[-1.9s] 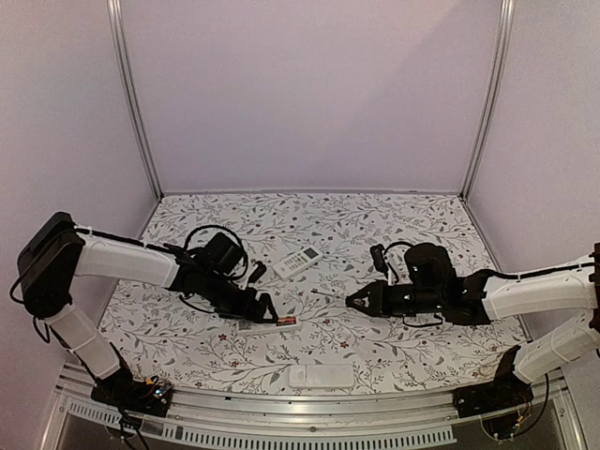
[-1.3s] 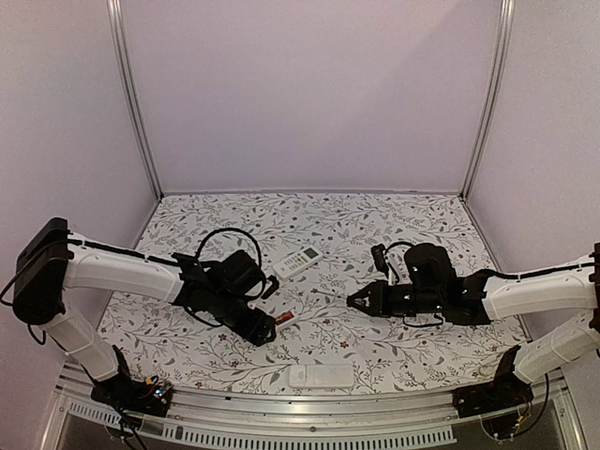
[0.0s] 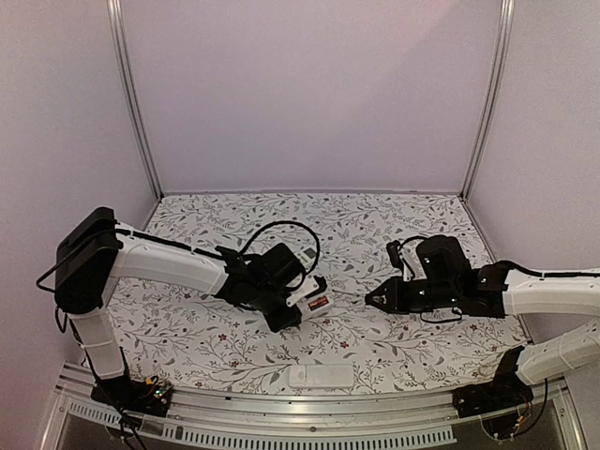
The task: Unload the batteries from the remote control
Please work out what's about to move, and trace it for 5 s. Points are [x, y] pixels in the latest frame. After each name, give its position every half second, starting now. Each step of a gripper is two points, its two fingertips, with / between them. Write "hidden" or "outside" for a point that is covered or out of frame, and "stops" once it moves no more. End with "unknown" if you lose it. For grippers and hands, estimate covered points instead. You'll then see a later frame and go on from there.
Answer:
red-orange battery: [317, 301] [318, 309] [320, 311] stops
thin clear-handled screwdriver: [361, 295] [363, 308] [357, 312] [353, 313] [352, 315] [350, 316] [345, 312] [353, 312] stops
robot's right gripper: [367, 299]/[370, 300] [372, 311]/[375, 311] [365, 316]/[368, 316] [362, 317]/[365, 317] [361, 318]/[364, 318] [358, 322]/[361, 322] [350, 316]/[353, 316] [361, 317]/[363, 316] [362, 318]/[365, 318] [359, 320]/[362, 320] [356, 320]/[359, 320]

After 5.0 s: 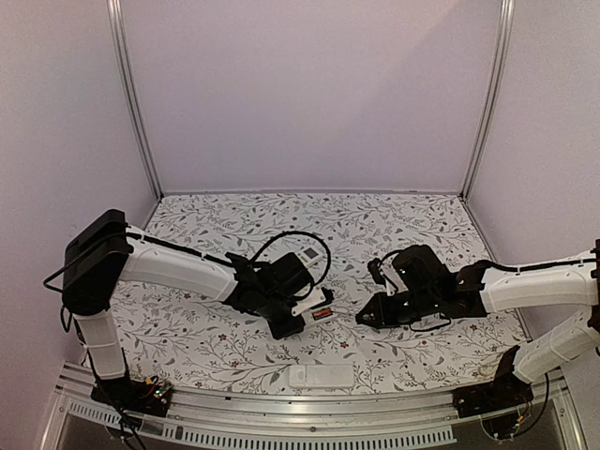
black battery: [322, 316] [323, 317] [340, 337] [365, 351] [388, 356] [400, 359] stops
robot's right gripper: [357, 320]/[359, 320] [356, 320]/[358, 320] [343, 320]/[346, 320] [353, 317]/[356, 317] [360, 316]/[363, 315] stops

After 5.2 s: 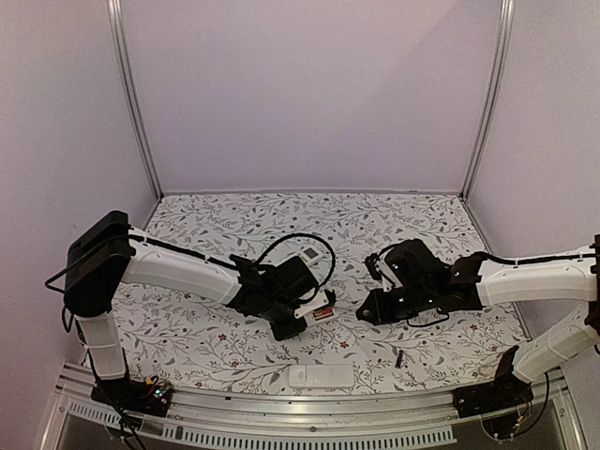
red-orange battery: [322, 312] [322, 312] [322, 312] [321, 313] [317, 319] [319, 317] [320, 317] [316, 318] [314, 331] [313, 352] [309, 363]
thin clear-handled screwdriver: [350, 310] [351, 312] [350, 313] [348, 314] [339, 317] [342, 317] [346, 317] [341, 318] [337, 316] [338, 313] [353, 310]
robot's right gripper: [358, 315]/[361, 315] [359, 316]/[362, 316] [358, 319]/[361, 318] [356, 320]/[359, 321] [344, 320]/[347, 320] [351, 320]/[354, 320] [356, 321]/[359, 321] [348, 320]/[351, 320] [343, 319]/[346, 318] [342, 321]/[345, 320] [359, 309]/[361, 309]

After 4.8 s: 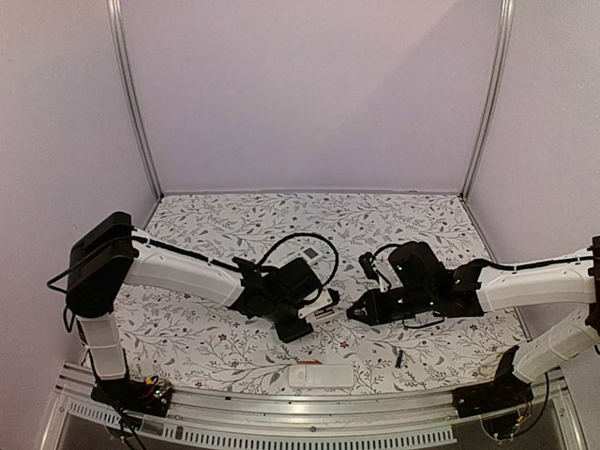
white battery cover: [297, 376] [297, 376] [297, 376] [297, 376] [297, 376] [297, 376] [297, 369] [296, 364] stops
thin clear-handled screwdriver: [341, 310] [366, 310] [368, 318] [365, 321] hidden hidden hidden hidden hidden hidden hidden
robot's left gripper: [298, 313]/[307, 334] [291, 297]/[303, 323] [294, 294]/[315, 314] [283, 295]/[309, 305] [275, 338]/[301, 340] [273, 344]/[301, 346] [270, 351]/[298, 353] [275, 357]/[301, 360] [282, 354]/[306, 359] [284, 353]/[305, 359] [283, 351]/[302, 357]
robot's right gripper: [349, 314]/[351, 314] [375, 313]/[378, 313] [377, 322]/[384, 323] [364, 323]/[389, 321] [335, 362]/[356, 341] [321, 388]/[338, 359] [319, 383]/[330, 362] stops

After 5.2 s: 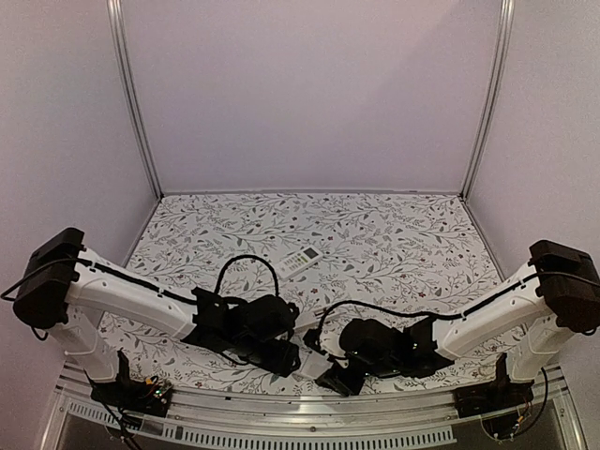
white battery cover: [298, 362] [300, 350] [298, 350] [297, 351] [297, 352] [291, 353] [283, 356] stops
robot's left gripper: [279, 359]/[299, 366] [280, 352]/[305, 356] [281, 347]/[305, 350] [286, 351]/[300, 352] [290, 352]/[299, 353] [286, 351]/[291, 351] [275, 347]/[283, 347] [263, 332]/[287, 334] [261, 320]/[285, 321] stops
robot's right gripper: [318, 380]/[329, 361] [321, 369]/[332, 350] [320, 373]/[330, 353] [321, 374]/[331, 354] [321, 374]/[332, 354] [321, 373]/[332, 354] [322, 376]/[333, 356] [328, 385]/[338, 365] [327, 384]/[337, 364] [328, 381]/[344, 350] [331, 366]/[352, 337]

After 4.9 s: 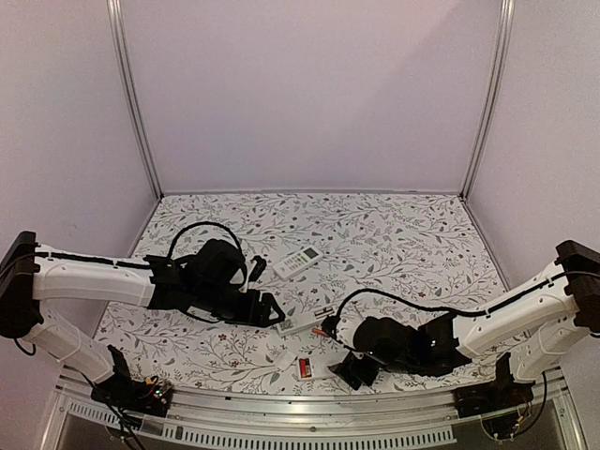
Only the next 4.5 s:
thin clear-handled screwdriver: [364, 322] [364, 322] [363, 323] [363, 324] [363, 326] [362, 326] [366, 324] [355, 281] [344, 262] [344, 261]
robot's left gripper: [260, 317]/[284, 318] [261, 314]/[285, 315] [267, 305]/[290, 305] [269, 299]/[291, 298] [272, 290]/[293, 288] [273, 287]/[294, 283] [278, 282]/[299, 278] [310, 277]/[328, 273] [338, 268]/[348, 266] [344, 265]/[349, 264]
robot's right gripper: [331, 368]/[351, 338] [355, 328]/[380, 315] [369, 331]/[387, 324] [369, 335]/[378, 332] [368, 330]/[370, 330] [366, 337]/[375, 334] [367, 330]/[370, 330] [357, 276]/[359, 275] [344, 276]/[346, 275] [343, 275]/[344, 274]

